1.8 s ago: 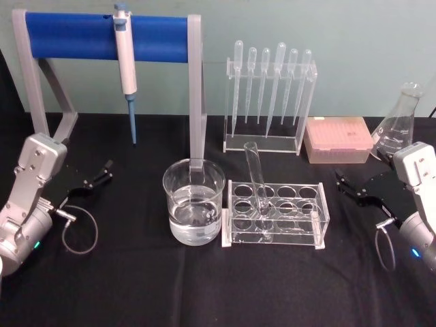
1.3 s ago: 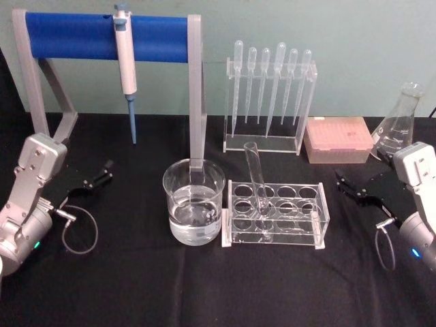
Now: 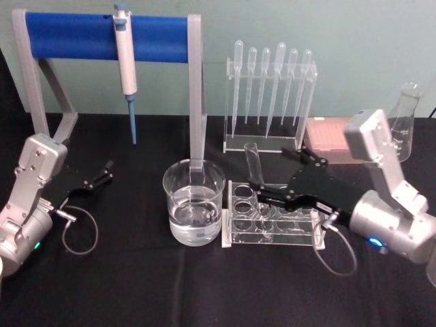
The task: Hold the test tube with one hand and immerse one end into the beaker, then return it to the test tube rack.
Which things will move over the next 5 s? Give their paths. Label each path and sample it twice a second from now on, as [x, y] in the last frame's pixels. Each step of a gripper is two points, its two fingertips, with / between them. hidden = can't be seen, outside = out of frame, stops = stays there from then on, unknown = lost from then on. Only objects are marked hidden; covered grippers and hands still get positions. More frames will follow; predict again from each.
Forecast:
glass test tube: [259, 191] [259, 191] [259, 191] [264, 176] [279, 146] stops
robot's right gripper: [252, 185]/[283, 154] [233, 184]/[258, 156] [237, 178]/[250, 163] [248, 156]/[255, 149] [265, 125]/[274, 119] stops

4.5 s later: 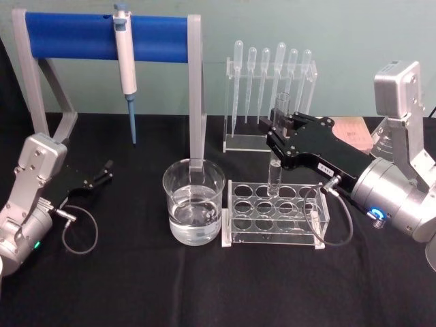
glass test tube: [278, 146] [278, 146] [278, 146] [278, 145] [277, 145] [226, 126] [198, 143] [195, 173] stops
robot's right gripper: [263, 126]/[272, 119] [263, 126]/[272, 119] [263, 126]/[272, 119] [263, 126]/[272, 119] [262, 125]/[270, 118] [204, 103]/[213, 95] [177, 124]/[185, 117] [180, 156]/[187, 149] stops

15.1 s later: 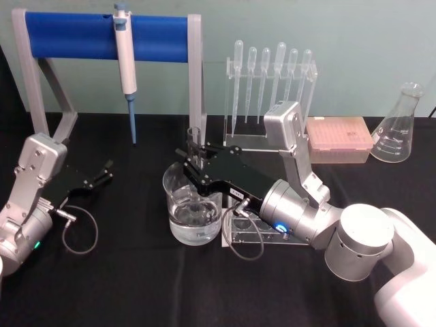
glass test tube: [195, 174] [195, 174] [195, 174] [211, 130] [250, 114] [268, 157] [264, 171] [262, 178] [260, 186] [258, 191] [258, 191]
robot's right gripper: [180, 157]/[187, 150] [180, 157]/[187, 150] [180, 157]/[187, 150] [179, 114]/[187, 106] [235, 92]/[244, 84] [252, 137]/[261, 130] [249, 152]/[257, 145] [244, 170]/[252, 164] [247, 196]/[268, 178] [320, 186]/[360, 166] [345, 183]/[388, 173]

